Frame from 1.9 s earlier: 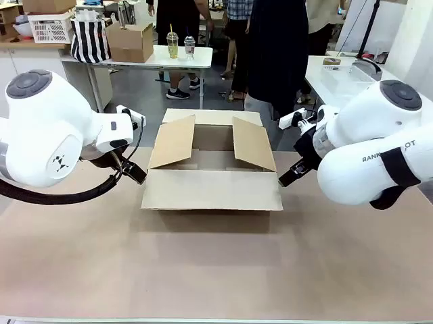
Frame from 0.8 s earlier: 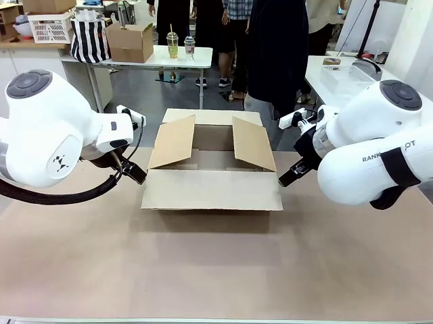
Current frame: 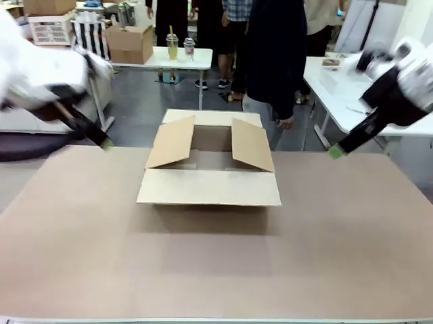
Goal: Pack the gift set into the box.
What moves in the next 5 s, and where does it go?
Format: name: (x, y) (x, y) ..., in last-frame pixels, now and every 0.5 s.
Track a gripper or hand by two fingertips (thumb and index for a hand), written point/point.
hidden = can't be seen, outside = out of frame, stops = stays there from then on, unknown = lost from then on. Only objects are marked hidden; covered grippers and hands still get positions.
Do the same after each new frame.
grey CAMPUS pouch: (366, 70) (366, 70) (366, 70) (367, 68) (371, 54) (368, 47) (358, 54) (349, 62) (339, 70) hidden hidden
black-capped pen: (363, 111) (363, 111) (363, 111) (363, 111) (363, 111) (363, 111) (363, 111) (363, 111) (363, 111) (365, 106) (356, 86)
hand on the left: (292, 127)/(286, 130) (294, 126)/(287, 129) (292, 126)/(285, 129) (286, 126)/(280, 129) (288, 125)/(281, 129) (300, 121)/(296, 125) (316, 117)/(315, 119) (332, 112)/(335, 114) (348, 108)/(354, 108) (363, 104)/(370, 104) (358, 87)/(363, 86)
hand on the right: outside outside outside (364, 52)/(373, 47) (362, 49)/(372, 43) outside outside outside outside (339, 63)/(340, 61) outside
robot's left gripper: (111, 152)/(87, 133) (112, 130)/(87, 113) (104, 97)/(102, 107) (108, 107)/(101, 126) (100, 102)/(97, 122) (101, 104)/(97, 123) (102, 104)/(97, 123) (175, 112)/(146, 111) (178, 113)/(148, 111) (181, 114)/(151, 110) (188, 123)/(156, 121)
robot's right gripper: (350, 141)/(329, 157) (350, 145)/(328, 159) (386, 129)/(387, 109) (385, 119)/(394, 83) (394, 119)/(407, 82) stops

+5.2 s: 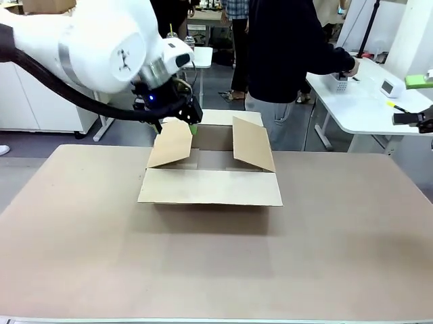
white digital clock: (390, 88) (390, 88) (390, 88) (390, 88) (384, 79) (368, 58) (357, 79) (358, 82) (358, 82) hidden hidden
hand on the left: (351, 76)/(355, 75) (354, 84)/(359, 85) (363, 78)/(376, 77) (382, 77)/(403, 75) (379, 80)/(395, 76) (365, 58)/(378, 56) (356, 71)/(363, 72) (356, 72)/(362, 73) (375, 73)/(382, 77) outside outside
robot's left gripper: (196, 134)/(164, 132) (202, 146)/(172, 139) (191, 145)/(162, 134) (176, 134)/(147, 120) (158, 116)/(126, 105) (127, 118)/(93, 113) (125, 141)/(94, 145) (124, 147)/(94, 152) stops
robot's right gripper: (393, 119)/(405, 83) (393, 119)/(405, 83) (393, 119)/(405, 83) (393, 119)/(405, 83) (393, 119)/(405, 83) (393, 120)/(405, 83) (393, 120)/(405, 83) (393, 120)/(405, 83) (394, 120)/(405, 83) (348, 130)/(338, 96) (279, 133)/(249, 116)

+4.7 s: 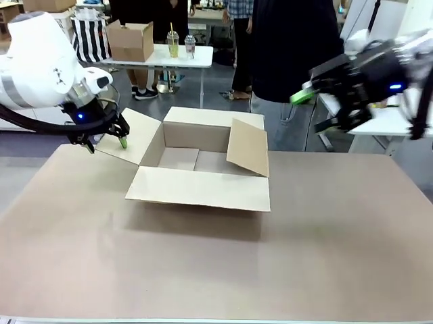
yellow and black highlighter: (387, 106) hidden hidden (349, 91) hidden hidden (349, 92) (349, 92) hidden hidden hidden
robot's right gripper: (316, 131)/(297, 101) (270, 130)/(237, 121) (268, 127)/(234, 122) (265, 141)/(233, 146) (248, 143)/(218, 152) (263, 139)/(234, 150) (289, 122)/(258, 135) (317, 131)/(284, 143) (327, 154)/(293, 161) (323, 150)/(289, 158) (323, 150)/(289, 158)

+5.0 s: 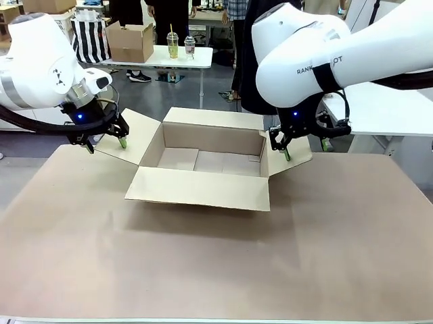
translucent plastic basket: hidden hidden (249, 87) (230, 89) (213, 117) (206, 153) (206, 157) stops
grey CAMPUS pouch: hidden hidden (250, 83) (235, 81) (221, 110) (216, 150) (216, 154) stops
black-capped pen: hidden hidden hidden (183, 100) (181, 125) (178, 159) (178, 163) stops
yellow and black highlighter: hidden hidden hidden (181, 99) (177, 124) (173, 158) (173, 162) stops
white digital clock: hidden hidden (258, 98) (245, 98) (233, 129) (227, 170) stops
hand on the left: outside outside (216, 76)/(213, 83) (192, 79)/(186, 85) (172, 108)/(164, 111) (166, 145)/(158, 147) (182, 112)/(179, 118) outside outside outside outside
hand on the right: outside outside outside outside outside (243, 137)/(257, 154) (248, 119)/(260, 131) outside outside outside outside
robot's left gripper: (124, 147)/(94, 151) (124, 147)/(94, 151) (124, 147)/(94, 151) (124, 147)/(94, 151) (124, 147)/(94, 151) (124, 147)/(94, 151) (124, 147)/(94, 151) (124, 147)/(94, 151) (124, 147)/(94, 151) (125, 146)/(95, 151) (119, 97)/(102, 121)
robot's right gripper: (323, 150)/(289, 158) (323, 150)/(289, 158) (323, 150)/(289, 158) (323, 150)/(289, 158) (323, 150)/(289, 158) (323, 150)/(289, 158) (323, 150)/(289, 158) (323, 150)/(289, 158) (323, 150)/(289, 158) (322, 151)/(288, 158) (319, 142)/(287, 130)

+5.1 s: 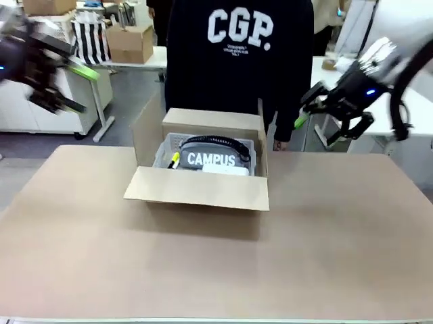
brown cardboard box: (202, 161) (202, 161) (202, 161) (203, 162) (203, 163) (203, 163) (203, 166) (203, 167) (203, 167) (205, 166) (216, 170)
hand on the left: outside outside outside outside outside (167, 130)/(160, 133) (169, 129)/(159, 135) (162, 138)/(149, 149) (160, 151)/(144, 170) (183, 149)/(167, 170) (196, 141)/(167, 154)
hand on the right: (275, 149)/(279, 152) (281, 148)/(286, 152) (285, 149)/(290, 153) (275, 145)/(279, 149) (265, 141)/(269, 145) (256, 137)/(259, 141) (257, 134)/(265, 142) (244, 135)/(255, 143) (225, 137)/(234, 142) (225, 137)/(235, 142) (245, 153)/(257, 159)
robot's left gripper: (99, 81)/(90, 112) (42, 51)/(58, 96) (47, 45)/(62, 90) stops
robot's right gripper: (326, 144)/(296, 127) (344, 159)/(329, 122) (337, 155)/(317, 121) stops

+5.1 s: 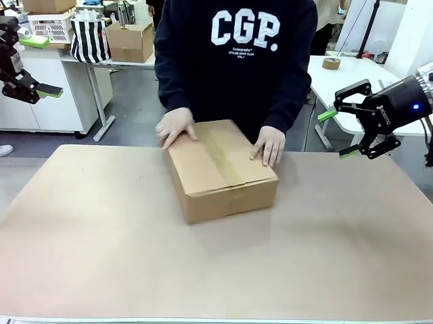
brown cardboard box: (220, 171) (216, 177) (212, 191) stops
hand on the left: (197, 139)/(164, 148) (197, 136)/(176, 141) (194, 146)/(173, 149) stops
hand on the right: (252, 158)/(265, 165) (233, 139)/(244, 147) (226, 146)/(240, 155) (228, 146)/(241, 153) (229, 146)/(242, 152) (230, 145)/(243, 150) stops
robot's left gripper: (46, 46)/(61, 91) (46, 46)/(61, 91) (46, 46)/(61, 91) (47, 46)/(62, 91) (67, 68)/(81, 103) (112, 113)/(123, 115) (136, 121)/(142, 110) (153, 120)/(159, 103) (173, 151)/(182, 127) (179, 158)/(186, 135) (191, 175)/(194, 152)
robot's right gripper: (339, 155)/(319, 121) (339, 155)/(319, 121) (339, 155)/(319, 121) (338, 155)/(318, 121) (319, 147)/(295, 120) (285, 142)/(264, 137) (288, 140)/(284, 147) (266, 106)/(264, 123) (231, 93)/(232, 111) (222, 113)/(222, 128) (219, 149)/(225, 168)

